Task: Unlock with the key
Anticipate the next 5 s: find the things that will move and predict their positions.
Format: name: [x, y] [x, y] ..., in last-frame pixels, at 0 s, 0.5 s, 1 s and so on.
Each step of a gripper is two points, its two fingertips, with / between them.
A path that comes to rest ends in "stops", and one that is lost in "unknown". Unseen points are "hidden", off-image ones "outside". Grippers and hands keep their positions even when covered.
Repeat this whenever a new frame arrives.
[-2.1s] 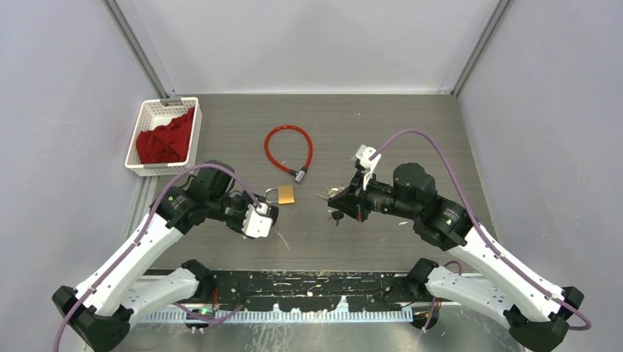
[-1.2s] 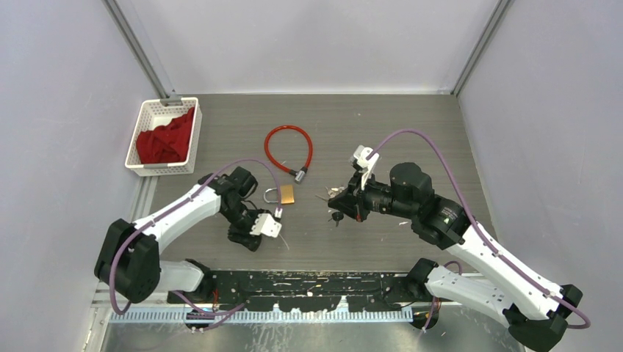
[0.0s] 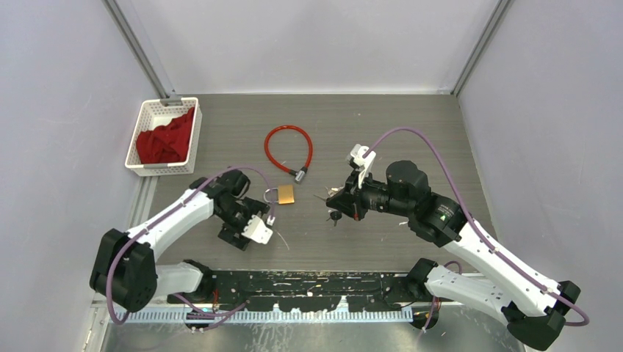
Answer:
black padlock: hidden hidden hidden hidden [264, 178] [255, 192] [247, 206] [258, 194] [265, 187] [263, 194] [261, 198]
black-headed keys on ring: [331, 209] [332, 209] [333, 208] [332, 201] [330, 190] [328, 205] [326, 220] [323, 216] [319, 210] [317, 208] [315, 205]
robot's left gripper: [255, 216]/[240, 241] [251, 221]/[238, 242] [251, 225]/[241, 243] [252, 227]/[245, 241] [268, 171]/[267, 191] [274, 167]/[273, 194] [267, 195]/[253, 225] [274, 189]/[263, 219] [278, 176]/[276, 195] [273, 185]/[271, 202] [274, 188]/[272, 206]
robot's right gripper: [328, 201]/[329, 200] [329, 201]/[330, 200] [331, 201]/[331, 200] [331, 200]/[332, 199] [327, 182]/[328, 182] [320, 199]/[320, 198] [323, 211]/[322, 210] [321, 210]/[320, 209] [315, 198]/[315, 197] [310, 193]/[310, 192] [310, 195]/[309, 194]

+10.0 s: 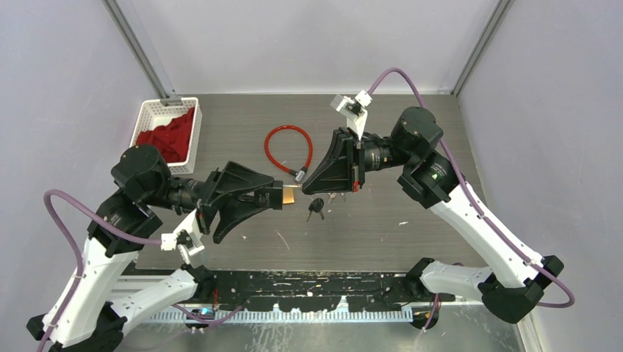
black padlock: [262, 195] [263, 195] [263, 194] [263, 193] [263, 202] [251, 223] hidden hidden hidden [261, 237] [261, 237]
black-headed keys on ring: [311, 196] [312, 197] [313, 199] [313, 202] [317, 206] [318, 200] [325, 191] [326, 192] [326, 191] [329, 190] [331, 188]
robot's left gripper: [275, 182]/[275, 202] [276, 182]/[275, 202] [277, 180]/[276, 200] [277, 178]/[277, 199] [279, 188]/[274, 216] [278, 202]/[273, 226] [262, 238]/[248, 248] [266, 235]/[252, 242] [271, 225]/[245, 242] [253, 180]/[249, 211] [248, 201]/[253, 229]
robot's right gripper: [303, 188]/[303, 187] [306, 189]/[305, 188] [305, 190]/[305, 189] [305, 193]/[304, 192] [312, 198]/[312, 197] [313, 187]/[313, 186] [320, 182]/[321, 182] [320, 183]/[321, 183] [321, 184]/[321, 183] [324, 181]/[325, 181] [327, 178]/[327, 178]

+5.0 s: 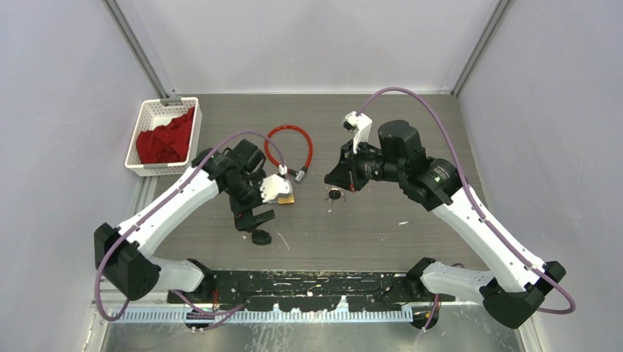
black padlock: [261, 237] [261, 237] [261, 237] [263, 233] [269, 194] [273, 149] [279, 155] [281, 168] stops
black-headed keys on ring: [331, 188] [332, 187] [332, 188] [333, 187] [327, 178] [318, 166] [319, 170] [323, 179] [317, 182] stops
robot's left gripper: [248, 203]/[253, 231] [256, 220]/[257, 247] [259, 226]/[260, 246] [262, 233]/[262, 239] [262, 149]/[264, 154] [278, 133]/[277, 138] [281, 164]/[277, 172] stops
robot's right gripper: [327, 178]/[327, 178] [327, 178]/[327, 178] [328, 179]/[328, 179] [329, 179]/[330, 179] [321, 168]/[322, 167] [310, 155]/[310, 154] [315, 159]/[314, 159] [320, 168]/[320, 167] [309, 176]/[309, 176] [311, 172]/[311, 171] [312, 170]/[312, 169]

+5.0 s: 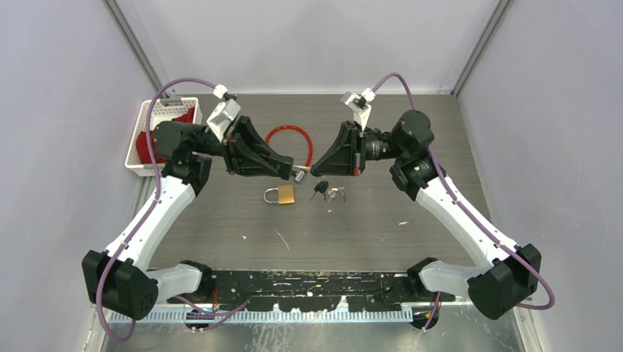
black padlock: [281, 166] [281, 165] [279, 163] [280, 163] [281, 163] [284, 174] [285, 179] [282, 164] [280, 157] stops
black-headed keys on ring: [316, 179] [315, 178] [313, 177] [314, 180] [318, 184] [327, 188] [328, 189] [319, 178] [316, 173] stops
robot's left gripper: [282, 162]/[279, 169] [282, 162]/[279, 169] [282, 160]/[279, 168] [282, 160]/[280, 167] [283, 159]/[280, 166] [291, 179]/[286, 186] [289, 176]/[284, 183] [284, 153]/[282, 158] stops
robot's right gripper: [312, 170]/[312, 169] [311, 167]/[311, 167] [309, 168]/[309, 167] [308, 169]/[308, 169] [314, 175]/[313, 175] [322, 178]/[322, 177] [326, 179]/[326, 178] [313, 168]/[313, 167] stops

